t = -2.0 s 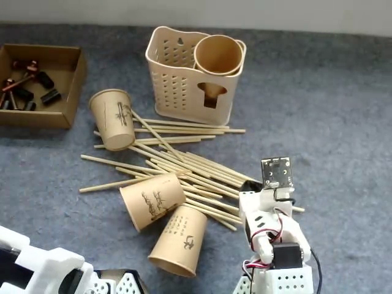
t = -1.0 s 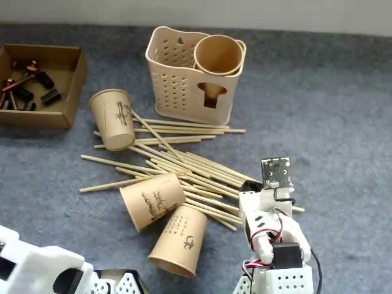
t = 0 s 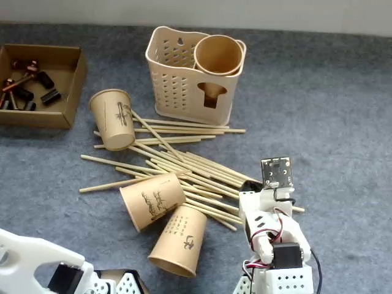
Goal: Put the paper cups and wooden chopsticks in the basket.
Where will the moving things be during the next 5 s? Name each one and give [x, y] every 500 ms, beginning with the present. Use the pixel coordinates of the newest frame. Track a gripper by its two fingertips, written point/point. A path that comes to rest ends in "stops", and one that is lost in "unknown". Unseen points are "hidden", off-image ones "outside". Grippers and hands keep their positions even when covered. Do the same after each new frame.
brown paper cup: hidden [13, 194] [40, 185] [55, 180] [52, 181] [52, 181] [52, 181] [52, 181] [50, 179] [48, 177] [46, 160]
left gripper: outside [6, 183]/[36, 181] [28, 169]/[59, 166] [31, 155]/[64, 150] [20, 157]/[54, 154] [23, 180]/[50, 187] [30, 196]/[51, 210] [33, 198]/[46, 209] [31, 193]/[39, 199] [28, 185]/[33, 188] [29, 168]/[33, 169]
right gripper: [249, 183]/[256, 183] [249, 183]/[256, 183] [249, 183]/[256, 183] [249, 183]/[256, 183] [249, 183]/[256, 183] [249, 183]/[256, 183] [249, 183]/[256, 183] [249, 183]/[256, 183] [249, 183]/[256, 183] [249, 183]/[256, 183] [251, 193]/[258, 193]

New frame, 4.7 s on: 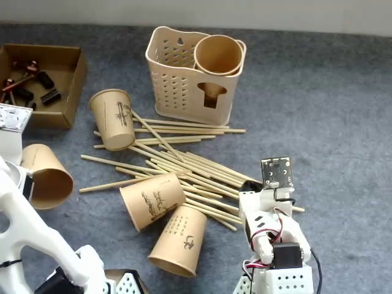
brown paper cup: [47, 176] [46, 149] [49, 121] [67, 94] [97, 85] [124, 85] [145, 75] [163, 66] [173, 59] [206, 52] [216, 62]
left gripper: [27, 183]/[31, 184] [30, 158]/[34, 159] [36, 134]/[40, 134] [55, 110]/[59, 110] [85, 103]/[89, 104] [108, 105]/[112, 105] [121, 101]/[126, 102] [133, 97]/[137, 99] [142, 89]/[146, 91] [176, 75]/[183, 78] [193, 72]/[211, 80]
right gripper: [249, 183]/[256, 183] [253, 200]/[259, 200] [256, 213]/[262, 213] stops

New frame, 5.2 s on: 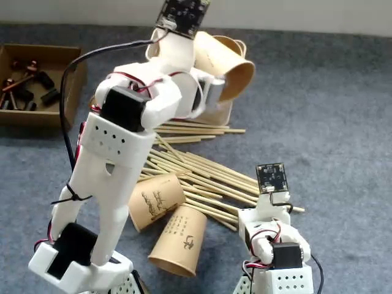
brown paper cup: [221, 66] [216, 63] [212, 60] [217, 58] stops
left gripper: [200, 70]/[223, 81] [193, 63]/[210, 69] [187, 55]/[197, 58] [185, 44]/[205, 42] [176, 47]/[202, 47] [145, 64]/[179, 60] [118, 84]/[154, 78] [98, 106]/[138, 97] [95, 130]/[122, 123] [101, 150]/[115, 147] [112, 172]/[123, 176]

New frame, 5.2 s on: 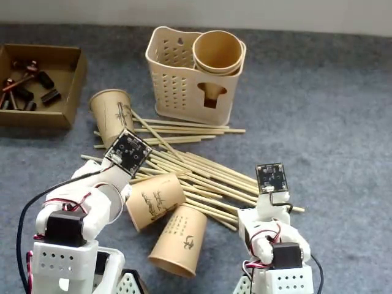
brown paper cup: [153, 200] [153, 200] [155, 198] [161, 194] [172, 188] [185, 184] [190, 183] [192, 182] [194, 180] [193, 180] [191, 182]
brown paper cup: [179, 241] [179, 241] [179, 241] [179, 241] [180, 242] [184, 243] stops
left gripper: [116, 183]/[127, 190] [114, 187]/[123, 199] [117, 189]/[124, 202] [128, 185]/[135, 198] [144, 183]/[151, 195] [161, 184]/[169, 199] [170, 186]/[180, 203] [172, 184]/[186, 199] [174, 180]/[192, 193] [174, 176]/[187, 200] [172, 172]/[180, 202]

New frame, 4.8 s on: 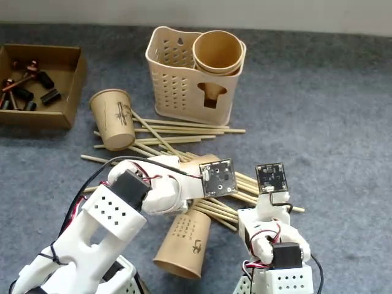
brown paper cup: [193, 181] [188, 183] [178, 192] [178, 193] [184, 191] [194, 189] [200, 183] [198, 157] [195, 131] [194, 106] [196, 84]
brown paper cup: [184, 243] [186, 245] [186, 245] [186, 245] [189, 246] [196, 248] [209, 251] stops
wooden chopstick: [135, 181] [135, 181] [135, 181] [135, 181] [135, 182] [134, 184] [134, 187] [134, 190] [134, 194] stops
left gripper: [175, 174]/[184, 204] [167, 170]/[175, 198] [157, 172]/[164, 204] [143, 173]/[148, 204] [148, 174]/[152, 203] [165, 178]/[171, 203] [177, 185]/[181, 194] [173, 164]/[177, 172] [169, 144]/[173, 149] [166, 124]/[170, 128] [165, 107]/[169, 110]

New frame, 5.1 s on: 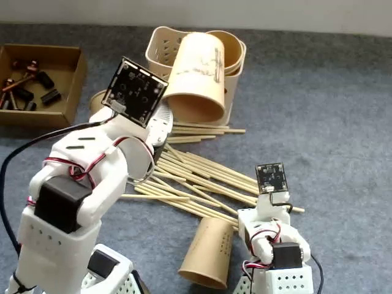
brown paper cup: [195, 78] [208, 59] [219, 54] [228, 43] [227, 43] [222, 46] [218, 51] stops
left gripper: [163, 102]/[167, 105] [178, 76]/[183, 79] [197, 65]/[202, 68] [206, 60]/[211, 64] [197, 48]/[210, 50] [189, 41]/[205, 42] [170, 35]/[189, 31] [156, 37]/[180, 33] [119, 62]/[138, 60] [86, 93]/[101, 92] [84, 129]/[99, 127]

